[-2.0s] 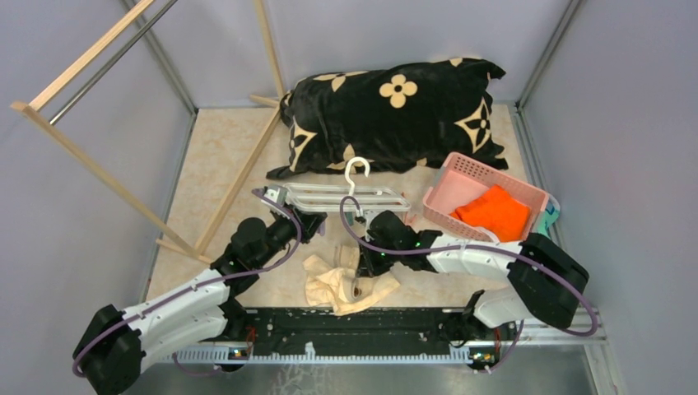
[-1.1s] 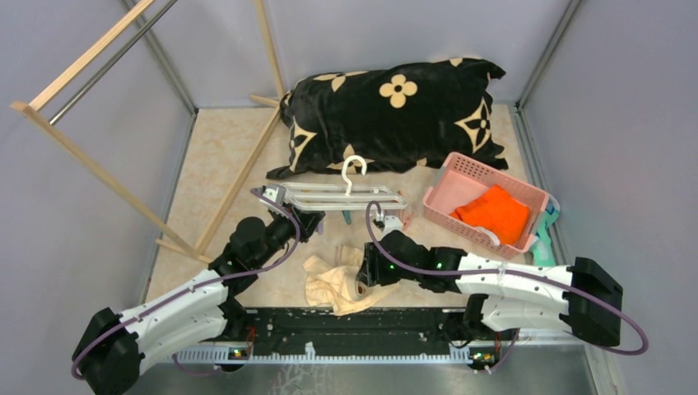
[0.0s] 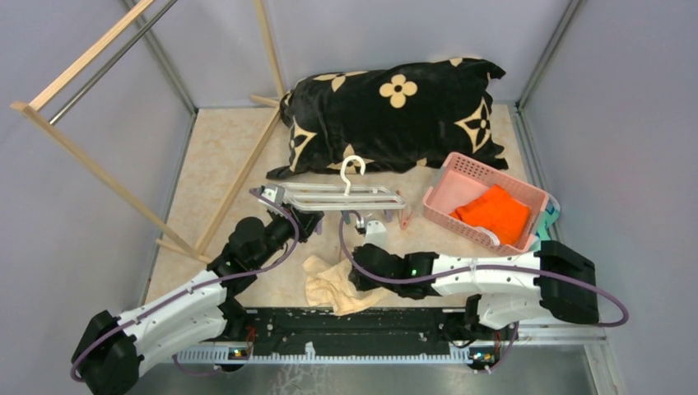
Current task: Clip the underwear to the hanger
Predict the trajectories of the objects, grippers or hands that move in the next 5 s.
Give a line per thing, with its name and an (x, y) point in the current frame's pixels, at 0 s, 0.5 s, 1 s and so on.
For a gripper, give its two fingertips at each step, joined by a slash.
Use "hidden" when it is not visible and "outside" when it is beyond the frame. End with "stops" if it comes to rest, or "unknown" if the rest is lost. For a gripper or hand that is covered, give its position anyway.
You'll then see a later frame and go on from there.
white clip hanger: (345, 196) (334, 191) (326, 187) (327, 187) (328, 187) (329, 187) (329, 188) (338, 195) (349, 205) (357, 214) (360, 218)
robot's left gripper: (317, 210)/(321, 211) (306, 197)/(310, 198) (302, 197)/(306, 198) (304, 200)/(308, 201) (306, 201)/(309, 201) (306, 201)/(310, 201) (306, 201)/(310, 201) (313, 206)/(316, 207) (324, 218)/(326, 220) (328, 222)/(329, 224) (328, 225)/(330, 227)
robot's right gripper: (351, 276)/(351, 276) (349, 253)/(349, 253) (333, 296)/(333, 295) (340, 299)/(343, 290) (339, 301)/(343, 289) (334, 298)/(339, 284) (334, 300)/(338, 291) (336, 281)/(337, 281) (332, 266)/(332, 265) stops

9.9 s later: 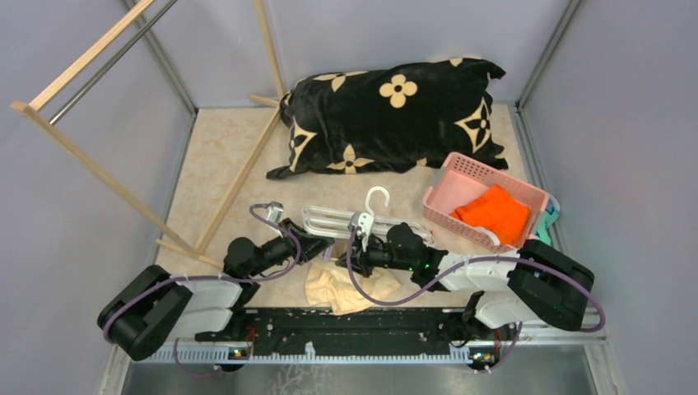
white clip hanger: (368, 225) (368, 225) (369, 225) (371, 226) (374, 228) (378, 232) (380, 236) (378, 240) stops
robot's left gripper: (333, 238)/(334, 240) (333, 238)/(334, 240) (333, 238)/(335, 240) (335, 239)/(336, 241) (336, 241)/(337, 243) (337, 244)/(339, 248) (335, 239)/(341, 252) (322, 232)/(334, 245) (315, 246)/(331, 254) (295, 222)/(317, 222) (294, 219)/(319, 218)
robot's right gripper: (336, 260)/(336, 260) (340, 258)/(340, 257) (338, 260)/(338, 259) (339, 258)/(340, 258) (342, 260)/(342, 259) (343, 261)/(343, 260) (344, 264)/(345, 263) (350, 268)/(350, 267) (349, 270)/(351, 267) (355, 270)/(366, 256) (377, 237)/(396, 230)

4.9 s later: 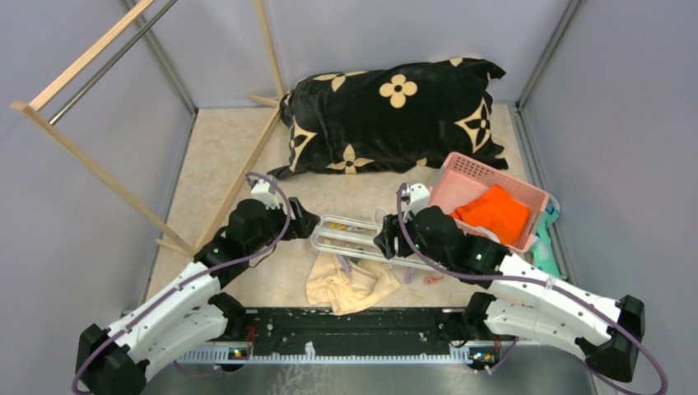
white clip hanger: (376, 244) (376, 244) (342, 233) (330, 223) (328, 221) (328, 220) (328, 220) (328, 218) stops
cream underwear: (349, 283) (349, 283) (349, 280) (349, 277) stops
robot's left gripper: (293, 218)/(318, 217) (294, 219)/(319, 220) (291, 214)/(316, 218) (286, 213)/(313, 216) (289, 224)/(316, 223) (305, 213)/(333, 213) (309, 207)/(330, 208) (319, 201)/(324, 201) (318, 193)/(322, 193) (316, 187)/(320, 188) (320, 179)/(324, 180)
robot's right gripper: (375, 239)/(393, 231) (374, 236)/(392, 231) (350, 218)/(352, 217) (315, 207)/(329, 198) (371, 233)/(387, 227) (377, 264)/(391, 260) (376, 265)/(390, 261) (374, 264)/(388, 261) (371, 254)/(371, 254) (398, 251)/(399, 251) (397, 284)/(411, 284)

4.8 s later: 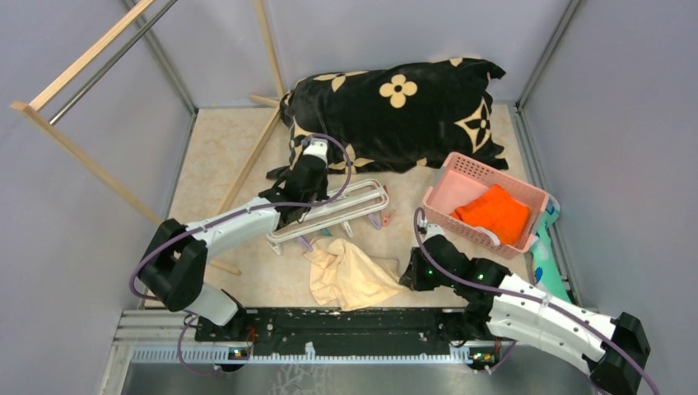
robot's left gripper: (320, 181)/(323, 182) (321, 179)/(324, 179) (321, 182)/(325, 183) (322, 183)/(326, 183) (308, 177)/(336, 181) (328, 196)/(343, 218) (356, 220)/(351, 249) (365, 234)/(358, 258) (367, 243)/(362, 255) (364, 251)/(364, 251) (364, 249)/(364, 249)
robot's right gripper: (401, 280)/(401, 280) (399, 252)/(415, 255) (390, 262)/(402, 266) (393, 266)/(393, 266) (391, 238)/(392, 237) (382, 245)/(382, 244) (373, 255)/(373, 254) (373, 254)/(373, 253) (373, 252)/(374, 251) (372, 254)/(376, 243) (369, 259)/(372, 250)

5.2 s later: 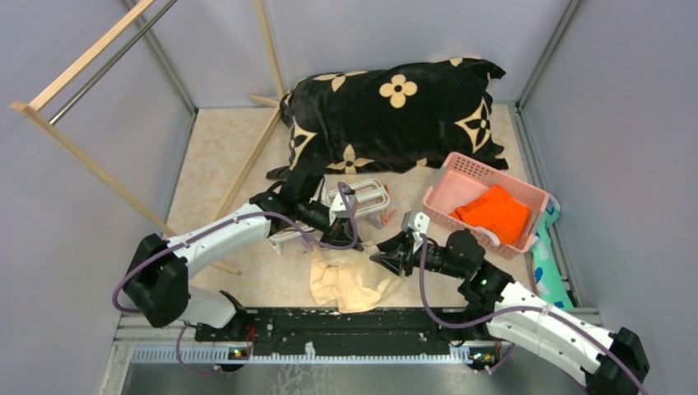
white clip hanger: (328, 214) (328, 214) (328, 214) (330, 215) (330, 216) (329, 219) (324, 228) (327, 227) (329, 225) (333, 224) (335, 224)
robot's left gripper: (364, 249)/(364, 249) (363, 250)/(363, 250) (363, 221)/(365, 244) (358, 201)/(375, 215) (361, 198)/(379, 209) (365, 213)/(375, 223) (363, 223)/(366, 228) stops
robot's right gripper: (370, 255)/(373, 247) (370, 252)/(370, 250) (382, 253)/(382, 252) (401, 261)/(401, 261) (394, 255)/(399, 255) (397, 251)/(404, 250) (390, 248)/(402, 245) (385, 240)/(396, 235) (375, 232)/(389, 220) (373, 232)/(382, 218) (370, 231)/(378, 215)

